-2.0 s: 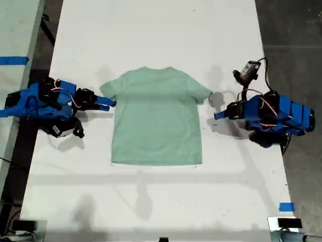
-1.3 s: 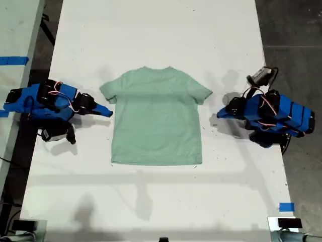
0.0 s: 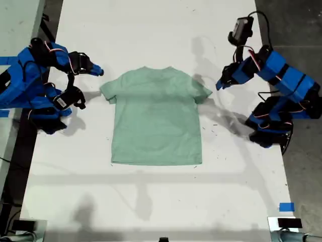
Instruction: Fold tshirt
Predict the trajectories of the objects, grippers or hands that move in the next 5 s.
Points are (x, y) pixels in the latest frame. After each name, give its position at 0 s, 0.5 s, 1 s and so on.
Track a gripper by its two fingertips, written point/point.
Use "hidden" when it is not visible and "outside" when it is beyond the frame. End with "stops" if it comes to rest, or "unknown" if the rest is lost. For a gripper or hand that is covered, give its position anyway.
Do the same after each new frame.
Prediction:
green t-shirt: (156, 116) (156, 116) (161, 115) (166, 114) (166, 114) (166, 114) (167, 114) (167, 114) (167, 114) (161, 112) (155, 109)
left gripper: (103, 72)/(100, 74) (116, 74)/(103, 76) (117, 75)/(103, 77) (118, 76)/(104, 79) (119, 77)/(105, 79) (120, 77)/(105, 80) (122, 78)/(107, 80) (123, 79)/(110, 80) (125, 80)/(113, 79) (120, 82)/(113, 82) (123, 77)/(121, 77)
right gripper: (217, 90)/(222, 88) (200, 88)/(214, 84) (207, 87)/(215, 84) (213, 86)/(216, 84) (192, 94)/(197, 92) (170, 102)/(178, 100) (161, 105)/(172, 102) (171, 99)/(183, 95) (181, 94)/(194, 89) (187, 93)/(201, 88) (191, 93)/(204, 89)

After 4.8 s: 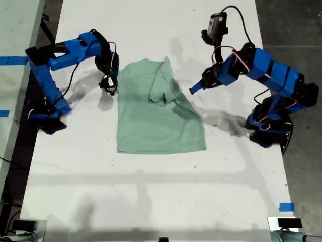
left gripper: (116, 83)/(114, 84) (134, 67)/(131, 66) (158, 87)/(146, 85) (149, 96)/(132, 94) (140, 115)/(122, 113) (137, 120)/(119, 118) (135, 120)/(118, 118) (135, 120)/(119, 118) (135, 120)/(118, 118) (132, 122)/(114, 119) (129, 125)/(114, 123)
right gripper: (191, 93)/(204, 89) (191, 93)/(204, 89) (192, 96)/(206, 92) (194, 114)/(207, 109) (195, 128)/(206, 125) (192, 134)/(201, 131) (201, 133)/(205, 132) (193, 130)/(195, 130) (177, 139)/(180, 139) (174, 141)/(181, 137) (175, 139)/(183, 135)

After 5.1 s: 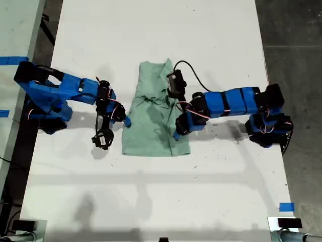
green t-shirt: (156, 111) (153, 111) (148, 111) (148, 112) (146, 110) (145, 109) (145, 109) (145, 109) (147, 110) (154, 122) (156, 117)
left gripper: (128, 126)/(114, 124) (125, 125)/(122, 124) (128, 121)/(125, 122) (143, 125)/(138, 124) (152, 121)/(138, 118) (134, 123)/(116, 121) (124, 133)/(107, 130) (124, 141)/(110, 136) (126, 141)/(121, 140) (136, 154)/(133, 154) (145, 125)/(137, 125)
right gripper: (175, 139)/(184, 135) (178, 140)/(186, 135) (178, 140)/(187, 135) (178, 141)/(187, 136) (178, 142)/(187, 137) (168, 144)/(179, 139) (156, 147)/(167, 143) (150, 151)/(160, 147) (161, 149)/(165, 148) (172, 154)/(175, 155) (171, 128)/(177, 127)

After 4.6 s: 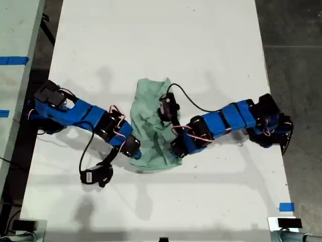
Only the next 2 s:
green t-shirt: (155, 126) (156, 115) (156, 104) stops
left gripper: (138, 157)/(135, 157) (146, 117)/(137, 117) (154, 76)/(139, 77) (132, 66)/(121, 69) (123, 90)/(118, 93)
right gripper: (174, 155)/(177, 156) (171, 121)/(178, 120) (168, 86)/(179, 84) (203, 79)/(211, 80) (217, 101)/(220, 100)

